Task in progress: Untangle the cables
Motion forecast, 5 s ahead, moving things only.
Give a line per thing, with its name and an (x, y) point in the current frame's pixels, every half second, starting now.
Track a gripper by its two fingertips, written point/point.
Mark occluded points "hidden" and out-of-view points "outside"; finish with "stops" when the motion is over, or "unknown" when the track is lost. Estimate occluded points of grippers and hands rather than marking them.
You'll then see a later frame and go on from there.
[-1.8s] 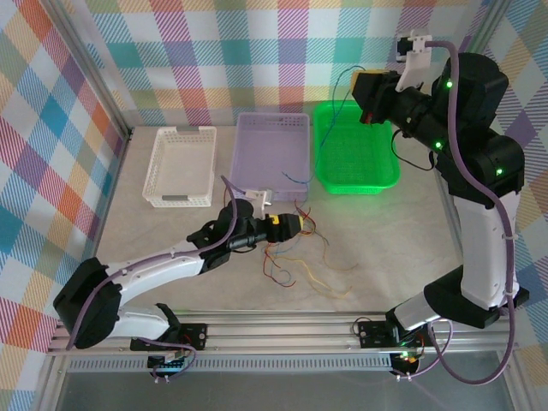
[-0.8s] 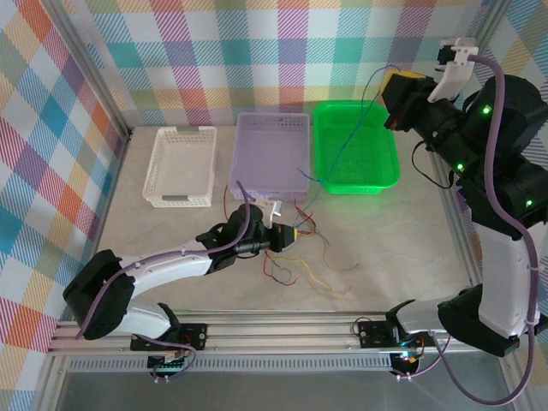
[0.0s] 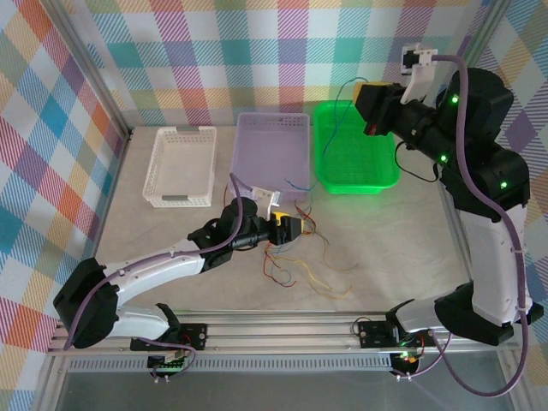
blue cable: (329, 144) (324, 148) (326, 148) (342, 132) (357, 111) (359, 112) (359, 121) (359, 132) (355, 146) (351, 157) (348, 160)
blue cable: (295, 218) (293, 222) (292, 226) (285, 232) (267, 238) (253, 240) (246, 241) (243, 240) stops
robot's left gripper: (289, 218)/(303, 222) (298, 214)/(310, 218) (305, 218)/(305, 218) (288, 229)/(288, 229) (259, 237)/(259, 237) (243, 241)/(243, 241) (233, 243)/(233, 243) (229, 245)/(229, 245) (229, 241)/(229, 241) stops
robot's right gripper: (358, 85)/(358, 85) (347, 93)/(347, 93) (347, 94)/(347, 94) (371, 83)/(371, 83) (397, 61)/(397, 61) (371, 65)/(371, 65) (370, 71)/(371, 71) (373, 81)/(374, 81) (364, 108)/(364, 108) (356, 129)/(356, 129) (350, 141)/(356, 142)

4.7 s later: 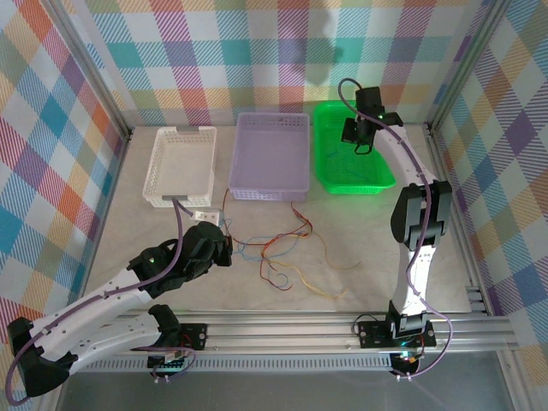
blue cable: (241, 238) (242, 237) (246, 234) (251, 229) (251, 223) (234, 209) (212, 195) (234, 175) (281, 145) (334, 127) (339, 131)
blue cable: (283, 255) (283, 255) (283, 255) (281, 255) (281, 255) (281, 236) (274, 237) (287, 234) (295, 234) stops
long red cable: (261, 229) (261, 229) (261, 229) (261, 229) (261, 229) (272, 218) (283, 211) (294, 216) (298, 218) stops
red cable: (276, 254) (276, 254) (276, 254) (274, 253) (273, 253) (293, 235) (318, 223) (331, 229) (339, 234) (343, 240) (339, 242)
red cable: (290, 232) (290, 232) (290, 232) (289, 232) (289, 233) (311, 222) (339, 212) (356, 216) (369, 222) (375, 228) (370, 231)
yellow cable: (302, 273) (302, 273) (302, 273) (301, 273) (298, 274) (305, 268) (323, 263) (336, 263) (345, 266) (352, 271) (349, 274)
yellow cable: (319, 247) (319, 247) (319, 247) (319, 247) (317, 248) (331, 233) (357, 223) (377, 234) (390, 242) (395, 247) (392, 249)
robot's left gripper: (229, 240)/(229, 240) (230, 240)/(230, 240) (236, 233)/(236, 233) (242, 219)/(242, 219) (243, 213)/(243, 213) (226, 207)/(226, 207) (197, 185)/(197, 185) (198, 163)/(198, 163) (269, 98)/(269, 98) (321, 84)/(321, 84) (342, 91)/(342, 91)
robot's right gripper: (354, 134)/(354, 134) (345, 143)/(360, 146) (348, 129)/(371, 135) (283, 232)/(301, 222) (260, 268)/(274, 254) (279, 251)/(280, 251) (319, 236)/(320, 236) (332, 242)/(333, 242) (343, 236)/(344, 236) (352, 247)/(353, 247) (346, 251)/(347, 252)

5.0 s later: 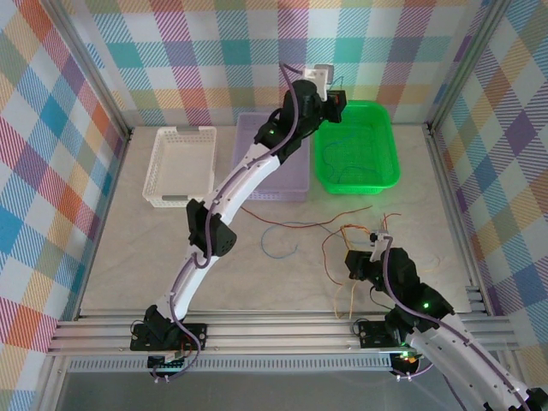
blue cable: (339, 131) (341, 152) (341, 158) (341, 162) (340, 163) (339, 164) (337, 164) (332, 164) stops
red cable: (339, 242) (335, 241) (335, 240) (334, 239) (333, 238) (332, 238) (327, 235) (315, 233) (306, 229) stops
red cable: (370, 231) (366, 233) (366, 233) (365, 233) (364, 232) (363, 232) (358, 230) (345, 226) (336, 224) stops
yellow cable: (349, 274) (349, 274) (351, 273) (351, 273) (350, 272) (348, 272) (344, 269) (329, 263) (313, 259) stops
yellow cable: (392, 249) (388, 248) (386, 248) (385, 248) (384, 248) (383, 248) (379, 247) (369, 245) (362, 244) stops
robot's left gripper: (342, 91)/(342, 91) (345, 120)/(345, 120) (343, 130)/(350, 131) (335, 138)/(352, 139) (323, 152)/(349, 155) (319, 145)/(347, 148) (316, 136)/(346, 138) (273, 185)/(303, 186) (241, 223)/(270, 222) (227, 227)/(256, 223) (242, 240)/(269, 236)
robot's right gripper: (346, 251)/(347, 251) (344, 250)/(345, 250) (346, 248)/(347, 247) (346, 248)/(347, 248) (346, 247)/(347, 247) (344, 246)/(345, 246) (338, 242)/(339, 242) (320, 234)/(320, 235) (299, 221)/(312, 222) (304, 153)/(325, 153) (306, 171)/(326, 168)

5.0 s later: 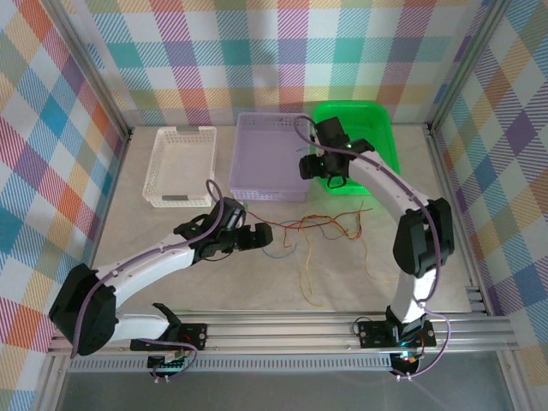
red cable: (307, 227) (307, 227) (307, 227) (307, 227) (307, 227) (307, 228) (307, 229) (308, 229) (303, 217) (298, 204) (296, 200)
red cable: (337, 223) (337, 223) (337, 223) (337, 223) (337, 223) (337, 223) (337, 223) (337, 223) (334, 210) (330, 197) (329, 194)
yellow cable: (310, 259) (310, 259) (310, 259) (310, 259) (310, 259) (310, 259) (310, 259) (310, 259) (320, 240) (329, 222) (331, 218)
yellow cable: (360, 244) (360, 244) (360, 244) (360, 244) (360, 244) (360, 244) (360, 244) (360, 244) (354, 234) (347, 223) (345, 222)
robot's left gripper: (242, 240)/(268, 236) (270, 244)/(290, 240) (285, 244)/(294, 242) (290, 244)/(291, 243) (274, 251)/(292, 248) (283, 249)/(294, 247) (290, 251)/(295, 250) (290, 253)/(293, 253) (289, 257)/(289, 257) (288, 250)/(293, 249) (277, 224)/(296, 224)
robot's right gripper: (306, 170)/(326, 167) (311, 198)/(330, 197) (301, 227)/(319, 226) (297, 237)/(313, 237) (297, 241)/(312, 241) (298, 242)/(313, 242) (301, 245)/(315, 245) (304, 246)/(311, 246) (317, 230)/(317, 230) (329, 202)/(329, 202) (325, 210)/(326, 210)

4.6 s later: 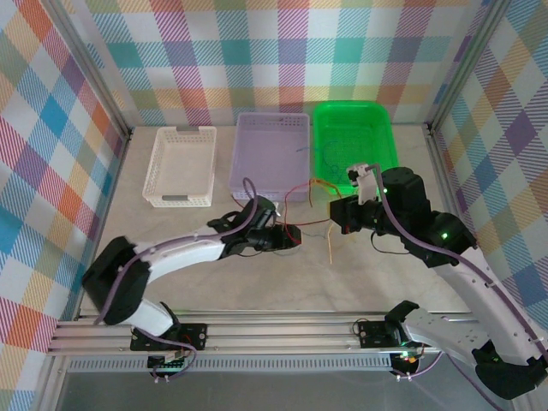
blue cable: (296, 235) (296, 235) (296, 235) (295, 235) (289, 237) (286, 238) (283, 239) (257, 241) (289, 234) (330, 227) (330, 219)
red cable: (297, 201) (296, 200) (294, 199) (290, 201) (281, 210) (277, 215) (274, 216) (248, 219) (228, 204) (214, 198) (177, 197)
red cable: (330, 194) (329, 194) (328, 194) (324, 197) (311, 207) (306, 213) (301, 218) (277, 238) (290, 205) (260, 211) (189, 240)
yellow cable: (331, 218) (331, 218) (330, 218) (328, 221) (322, 230) (320, 231) (319, 228) (319, 223) (344, 219) (361, 224) (362, 228)
yellow cable: (346, 221) (345, 222) (345, 224) (339, 228) (325, 236) (319, 233) (307, 221) (276, 225) (296, 205) (259, 208) (178, 241)
robot's left gripper: (284, 242)/(300, 240) (276, 227)/(295, 227) (277, 234)/(294, 238) (271, 226)/(286, 232) (271, 220)/(288, 225) (278, 221)/(287, 223) (271, 218)/(271, 218) (239, 211)/(239, 211) (198, 198)/(199, 198) (179, 187)/(180, 187) (169, 182)/(169, 182)
robot's right gripper: (328, 205)/(328, 205) (325, 211)/(325, 210) (332, 203)/(332, 203) (328, 207)/(328, 207) (320, 215)/(321, 215) (319, 216)/(319, 216) (324, 216)/(324, 216) (348, 217)/(348, 217) (373, 222)/(374, 222) (391, 232)/(391, 232) (391, 232)/(391, 232)

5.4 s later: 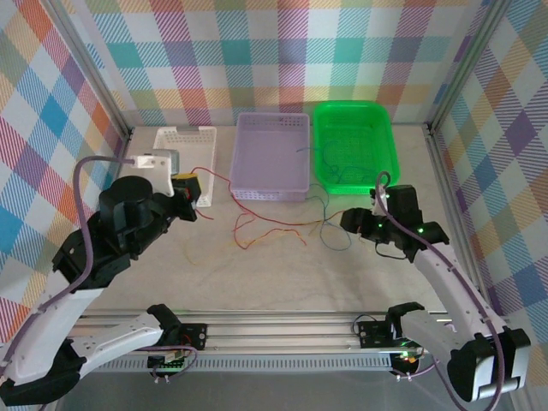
red cable: (218, 187) (247, 164) (276, 142) (279, 146) (281, 151) (282, 156) stops
yellow cable: (333, 232) (332, 250) (331, 268) stops
robot's left gripper: (197, 176)/(197, 176) (221, 163)/(222, 163) (250, 117)/(250, 117) (265, 116)/(265, 116) (267, 136)/(268, 136) (262, 152)/(279, 152) (265, 153)/(286, 153) (271, 151)/(292, 148) (287, 150)/(302, 145) (296, 149)/(304, 141) (301, 146)/(301, 146)
robot's right gripper: (343, 220)/(357, 225) (312, 216)/(330, 215) (321, 198)/(344, 199) (308, 161)/(332, 159) (314, 152)/(331, 151) (309, 153)/(323, 152) (313, 154)/(320, 154) (315, 153)/(319, 153) (316, 152)/(319, 152) (308, 146)/(317, 147) (314, 147)/(326, 148)

